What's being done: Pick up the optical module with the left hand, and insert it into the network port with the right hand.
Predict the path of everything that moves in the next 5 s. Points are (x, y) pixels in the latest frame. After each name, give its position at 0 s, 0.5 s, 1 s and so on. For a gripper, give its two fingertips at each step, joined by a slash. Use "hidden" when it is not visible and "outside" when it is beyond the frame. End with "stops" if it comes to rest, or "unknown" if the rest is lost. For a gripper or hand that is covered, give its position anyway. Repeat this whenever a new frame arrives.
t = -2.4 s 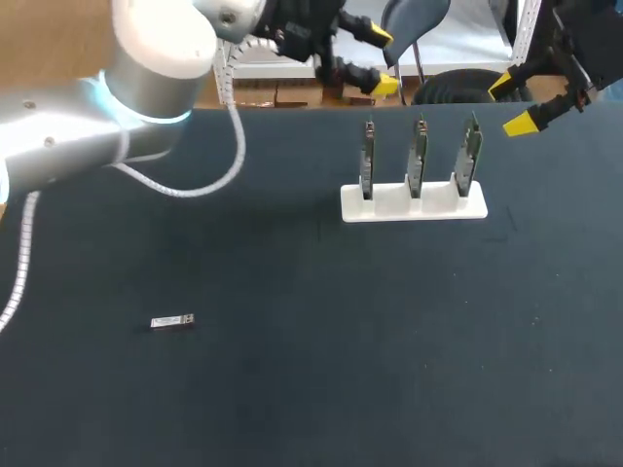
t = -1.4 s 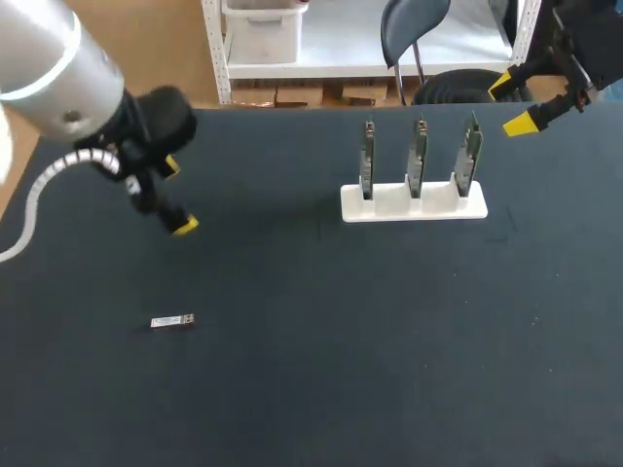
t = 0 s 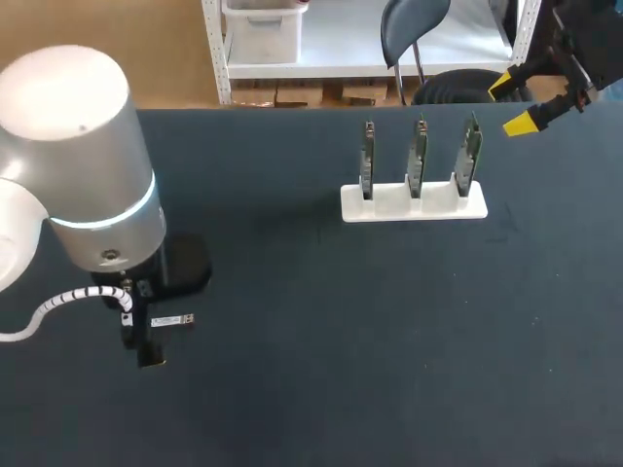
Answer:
small silver optical module: (172, 321) (172, 321) (172, 321) (172, 321) (173, 321) (176, 316) (187, 261) (214, 138) (278, 64) (366, 38) (421, 37)
robot's left gripper: (152, 301)/(157, 358) (152, 300)/(154, 356) (157, 300)/(157, 353) (156, 309)/(156, 360) (159, 313)/(160, 355) (162, 328)/(162, 335) (173, 272)/(175, 278) (193, 144)/(197, 150) (278, 46)/(283, 53) (372, 37)/(374, 43) (427, 47)/(428, 52)

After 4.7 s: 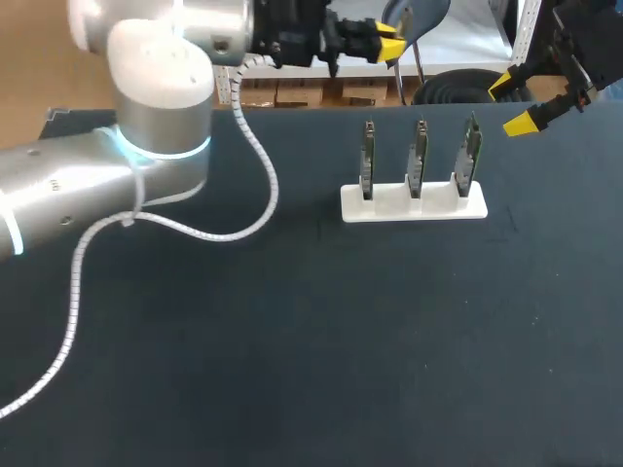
small silver optical module: (401, 27) (434, 43) (467, 59) (479, 71) (483, 77) (487, 80) (490, 83) stops
robot's left gripper: (401, 41)/(403, 46) (441, 53)/(442, 59) (467, 73)/(468, 78) (478, 86)/(479, 91) (479, 90)/(481, 95) (482, 91)/(484, 96) (488, 96)/(490, 101) stops
robot's right gripper: (505, 129)/(492, 96) (505, 129)/(492, 96) (505, 129)/(492, 96) (505, 129)/(492, 96) (505, 129)/(492, 96) (505, 129)/(492, 96) (505, 129)/(492, 96) (505, 129)/(492, 96) (507, 109)/(495, 75) (515, 91)/(500, 54) (499, 96)/(485, 59)

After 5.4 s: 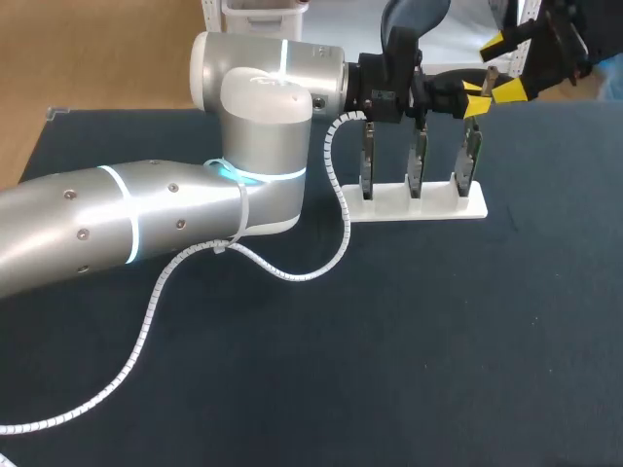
small silver optical module: (487, 86) (487, 86) (486, 86) (485, 86) (485, 86) (485, 87) (485, 87) (485, 88) (486, 98) (488, 108) (486, 109)
robot's left gripper: (485, 98)/(486, 103) (485, 98)/(486, 103) (484, 98)/(486, 104) (480, 87)/(489, 118) (463, 97)/(476, 130) (462, 107)/(473, 142) (456, 111)/(468, 144) (461, 113)/(470, 146) stops
robot's right gripper: (493, 94)/(481, 57) (487, 83)/(481, 64) (483, 78)/(482, 72) (484, 79)/(482, 73) (483, 78)/(481, 72) (484, 79)/(482, 73) (484, 79)/(483, 73) (483, 80)/(481, 74) (482, 87)/(481, 81) (484, 98)/(482, 92) (480, 101)/(478, 95)

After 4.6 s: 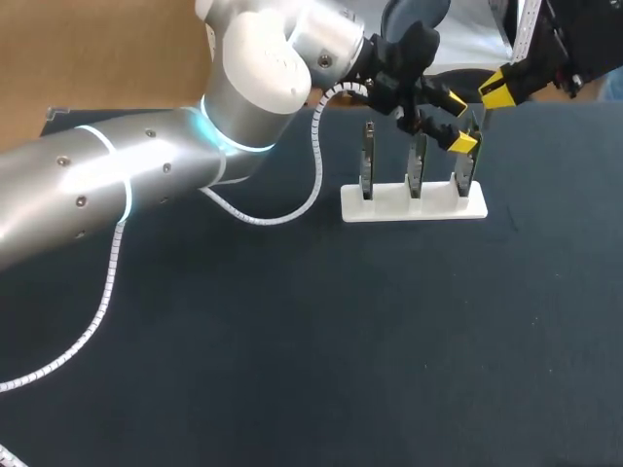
small silver optical module: (489, 110) (485, 109) (482, 110) (478, 113) (477, 115) (477, 116) (477, 116) (477, 116) (476, 118) (474, 128) (472, 136)
robot's right gripper: (484, 100)/(482, 95) (480, 100)/(478, 94) (476, 102)/(474, 97) (474, 106)/(472, 101) (481, 107)/(475, 85) (499, 101)/(488, 65) (489, 85)/(486, 76) (481, 87)/(481, 87) (478, 97)/(478, 96) (476, 112)/(476, 111) (473, 119)/(473, 119)

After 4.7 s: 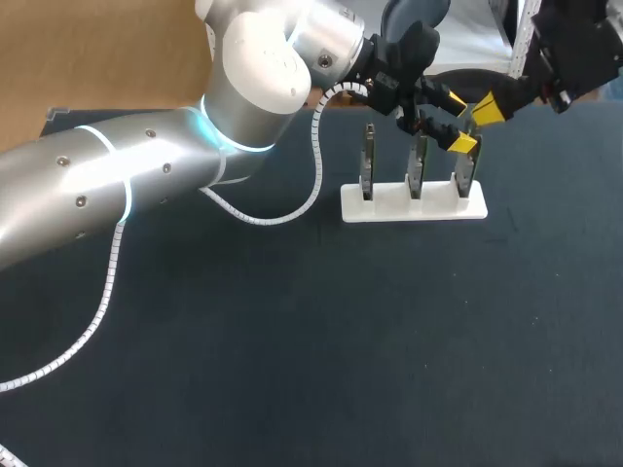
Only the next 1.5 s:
robot's right gripper: (474, 118)/(474, 118) (473, 121)/(473, 121) (473, 119)/(473, 119) (481, 99)/(481, 99)

